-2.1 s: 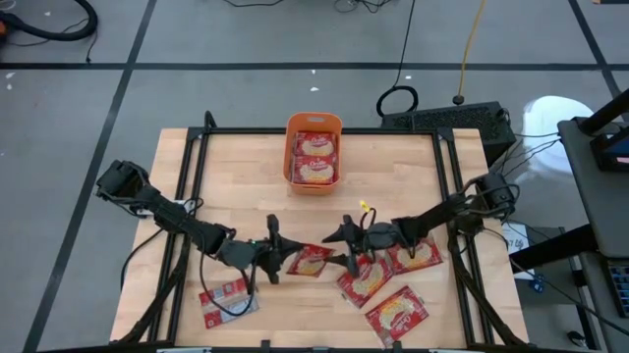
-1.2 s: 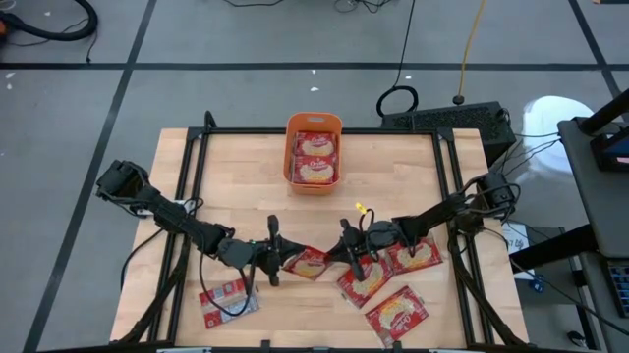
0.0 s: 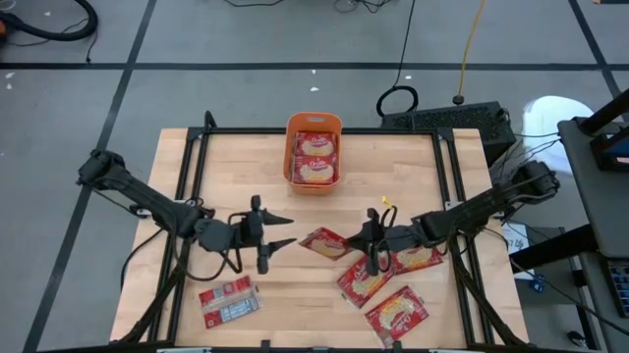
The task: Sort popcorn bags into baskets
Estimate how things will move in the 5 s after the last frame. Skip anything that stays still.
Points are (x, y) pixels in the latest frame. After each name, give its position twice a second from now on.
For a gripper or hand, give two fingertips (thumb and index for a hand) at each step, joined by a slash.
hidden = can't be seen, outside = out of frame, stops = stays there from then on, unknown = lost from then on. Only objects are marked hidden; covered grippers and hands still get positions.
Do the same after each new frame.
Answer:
red popcorn bag: (327, 243) (337, 233) (341, 229) (339, 234) (340, 233) (339, 235) (333, 243) (340, 240) (346, 237) (353, 234) (357, 234)
robot's left gripper: (294, 221)/(297, 239) (318, 214)/(318, 232) (330, 215)/(330, 234) (343, 220)/(342, 242) (340, 232)/(340, 234) (338, 232)/(338, 234) (327, 237)/(326, 239) (340, 230)/(340, 232) (350, 230)/(350, 233) stops
robot's right gripper: (343, 243)/(343, 243) (353, 233)/(353, 233) (359, 228)/(359, 228) (351, 232)/(351, 231) (351, 230)/(351, 230) (353, 228)/(354, 221) (361, 241)/(363, 226) (356, 244)/(357, 228) (359, 240)/(359, 230) (360, 238)/(360, 236) (360, 246)/(359, 230)

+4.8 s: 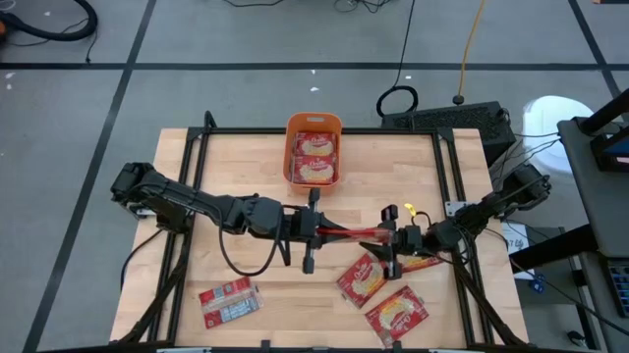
red popcorn bag: (354, 234) (361, 232) (361, 238) (361, 239) (358, 236) (358, 237) (356, 226) (348, 199) (332, 153) (322, 142) (312, 132)
robot's left gripper: (352, 232)/(351, 236) (358, 230)/(358, 233) (357, 238)/(357, 242) (336, 213)/(335, 236) (343, 221)/(340, 240) (352, 223)/(348, 246) (353, 223)/(353, 226) (343, 199)/(342, 201) (325, 142)/(325, 144) (313, 107)/(313, 108) (312, 125)/(312, 127)
robot's right gripper: (360, 241)/(360, 231) (360, 247)/(359, 230) (359, 243)/(359, 242) (358, 241)/(358, 240) (357, 236)/(357, 235) (353, 239)/(353, 239) (354, 230)/(354, 229) (362, 211)/(368, 200) (354, 234)/(356, 223) stops

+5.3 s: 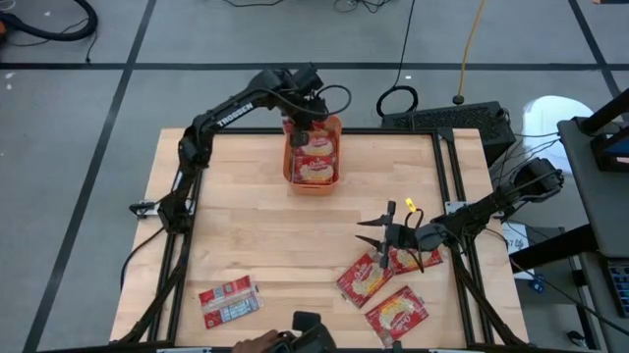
red popcorn bag: (306, 126) (310, 131) (311, 132) (312, 136) (313, 138) stops
human hand: (273, 345)/(277, 331) (277, 342)/(282, 329) (278, 340)/(283, 327) (281, 332)/(278, 323) (282, 327)/(280, 315) (283, 336)/(293, 318) (297, 335)/(296, 323) (298, 327)/(289, 319) outside outside outside
robot's left gripper: (311, 128)/(311, 129) (315, 134)/(315, 136) (314, 134)/(314, 136) (313, 139)/(313, 141) (311, 136)/(311, 142) (312, 117)/(314, 132) (324, 123)/(324, 131) (327, 133)/(327, 134) (319, 140)/(319, 140) (318, 125)/(318, 125) (322, 188)/(322, 189)

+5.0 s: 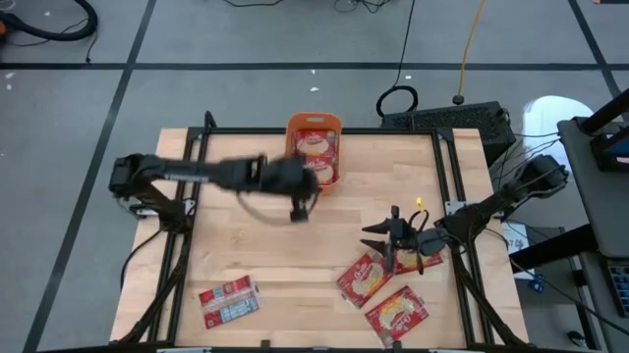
red popcorn bag: (365, 279) (365, 279) (364, 278) (362, 277) (357, 268) (353, 264) (353, 263) (356, 264) (357, 264) (358, 264) (362, 266)
robot's left gripper: (322, 188)/(322, 189) (323, 253)/(323, 254) (324, 269)/(324, 275) (327, 276)/(327, 287) (328, 272)/(328, 283) (323, 263)/(325, 273) (323, 258)/(325, 276) (327, 260)/(327, 274) (326, 258)/(326, 272) (328, 258)/(327, 276) (330, 263)/(330, 265)
robot's right gripper: (361, 239)/(362, 230) (361, 251)/(363, 241) (367, 285)/(367, 274) (369, 291)/(369, 280) (357, 272)/(358, 262) (347, 269)/(349, 259) (356, 286)/(356, 275) stops

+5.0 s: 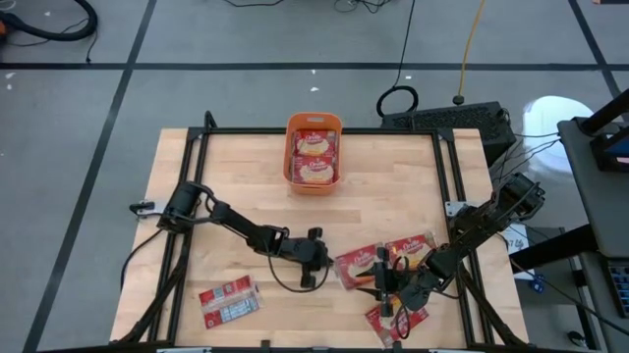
robot's left gripper: (330, 263)/(330, 265) (331, 256)/(330, 264) (334, 251)/(334, 268) (337, 255)/(336, 264) (335, 261)/(335, 261) (331, 266)/(330, 266) (330, 270)/(330, 270) (332, 269)/(332, 269) (332, 254)/(332, 256) (317, 242)/(321, 255) (309, 246)/(313, 258)
robot's right gripper: (356, 288)/(356, 277) (357, 288)/(356, 277) (357, 288)/(356, 277) (357, 288)/(356, 277) (355, 282)/(355, 271) (355, 262)/(356, 251) (358, 260)/(355, 241) (359, 270)/(355, 253) (356, 264)/(355, 260) (354, 252)/(354, 250) (349, 261)/(349, 260)

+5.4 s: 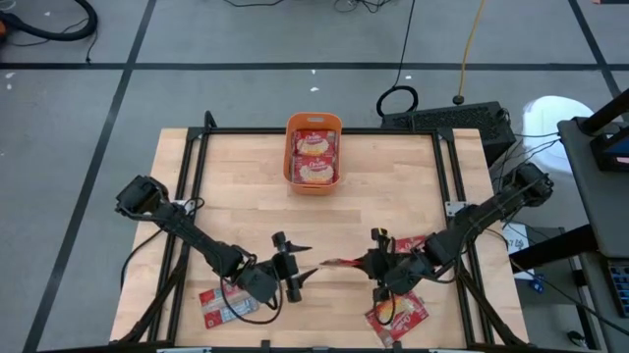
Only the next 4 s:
robot's left gripper: (312, 249)/(318, 269) (317, 252)/(322, 275) (320, 243)/(326, 266) (336, 254)/(338, 277) (337, 268)/(337, 270) (336, 267)/(336, 268) (335, 265)/(335, 267) stops

